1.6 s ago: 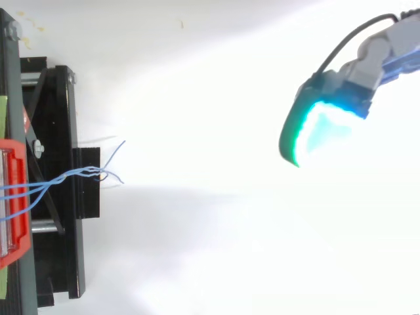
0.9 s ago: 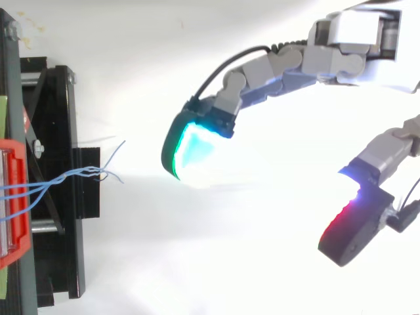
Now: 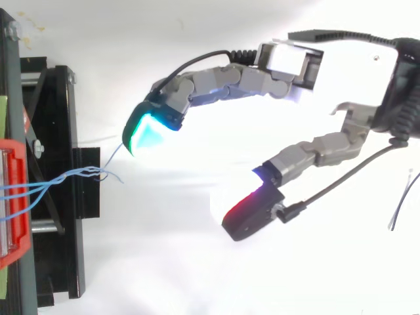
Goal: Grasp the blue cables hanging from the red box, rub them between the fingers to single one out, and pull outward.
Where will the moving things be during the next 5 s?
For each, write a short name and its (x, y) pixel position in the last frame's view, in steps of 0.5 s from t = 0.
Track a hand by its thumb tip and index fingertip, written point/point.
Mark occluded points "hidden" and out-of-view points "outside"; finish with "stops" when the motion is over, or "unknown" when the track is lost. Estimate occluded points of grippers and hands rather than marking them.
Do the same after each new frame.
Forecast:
bundle of blue cables: (54, 182) (54, 184) (55, 186) (60, 211) (69, 262) (66, 266) (69, 269) (64, 277) (60, 285) (66, 287) (64, 286)
five-fingered robot hand: (217, 219)/(146, 157) (172, 218)/(119, 164) (127, 218)/(93, 170) (97, 256)/(69, 214) (90, 285)/(77, 278) (93, 285)/(83, 286) (103, 299)/(97, 293) (101, 306)/(89, 303) (99, 314)/(80, 313) (100, 314)/(93, 314) (84, 314)/(87, 314)

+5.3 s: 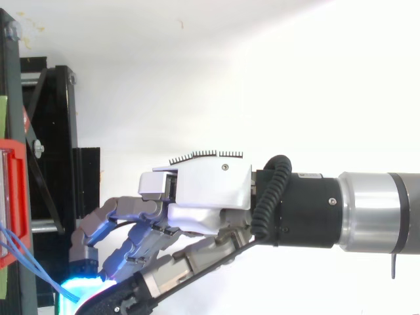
bundle of blue cables: (62, 284) (64, 275) (73, 248) (75, 242) (78, 237) (81, 234) (84, 234) (85, 233) (84, 230) stops
five-fingered robot hand: (75, 314)/(77, 314) (73, 308)/(77, 308) (76, 277)/(81, 279) (81, 267)/(86, 269) (86, 257)/(90, 259) (93, 254)/(96, 252) (100, 256)/(103, 248) (104, 255)/(106, 245) (102, 249)/(103, 243) (105, 252)/(103, 242) (111, 250)/(112, 243)

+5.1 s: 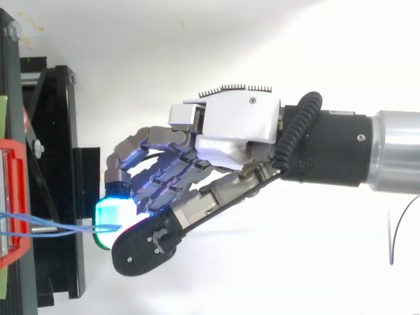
bundle of blue cables: (87, 228) (92, 224) (92, 234) (87, 238) (78, 231) stops
five-fingered robot hand: (112, 249)/(114, 243) (136, 242)/(140, 238) (144, 261)/(143, 248) (123, 269)/(127, 259) (89, 270)/(93, 259) (86, 273)/(88, 259) (92, 276)/(92, 260) (97, 280)/(96, 260) (100, 279)/(98, 259) (102, 276)/(99, 258) (96, 272)/(102, 258)

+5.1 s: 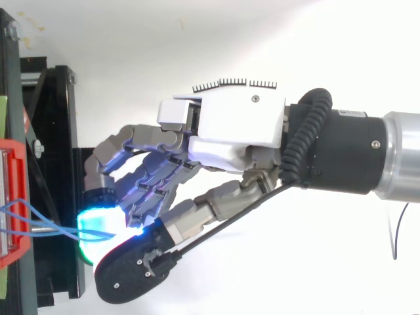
bundle of blue cables: (79, 232) (79, 231) (79, 232) (79, 230) (82, 233) (83, 231) (85, 228) (84, 234) (89, 227) (92, 213) (93, 220)
five-fingered robot hand: (94, 271)/(102, 258) (103, 276)/(104, 256) (91, 267)/(104, 257) (89, 261)/(104, 253) (105, 266)/(108, 250) (100, 260)/(108, 249) (95, 254)/(108, 248) (103, 264)/(109, 250) (106, 257)/(114, 245) (114, 235)/(123, 236) (123, 248)/(131, 242)

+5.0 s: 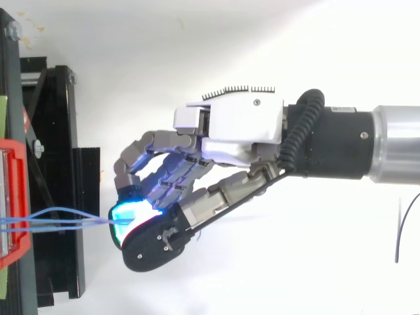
bundle of blue cables: (93, 220) (93, 211) (96, 205) (96, 208) (93, 208) (92, 203) (92, 199) (92, 196) (88, 184) (82, 171) (84, 177)
five-fingered robot hand: (123, 248)/(131, 242) (119, 228)/(130, 229) (114, 214)/(130, 223) (120, 223)/(129, 225) (129, 237)/(129, 227) (129, 235)/(130, 224) (126, 225)/(131, 219) (122, 215)/(131, 214) (111, 189)/(124, 188) (97, 159)/(114, 157) (102, 174)/(117, 167)

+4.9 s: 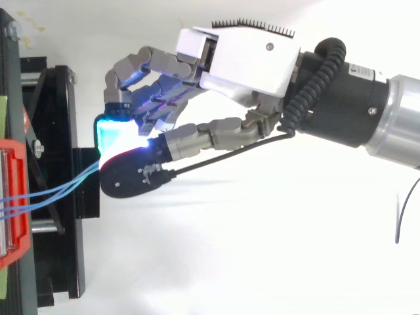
bundle of blue cables: (83, 175) (88, 188) (90, 194) (91, 198) (93, 200) (91, 203) (91, 205) (89, 205) stops
five-fingered robot hand: (100, 170)/(116, 163) (107, 192)/(121, 182) (112, 206)/(123, 191) (118, 218)/(125, 198) (118, 217)/(126, 201) (119, 217)/(124, 201) (120, 220)/(124, 200) (125, 220)/(122, 200) (123, 216)/(121, 200) (118, 211)/(121, 200) (114, 208)/(121, 200)

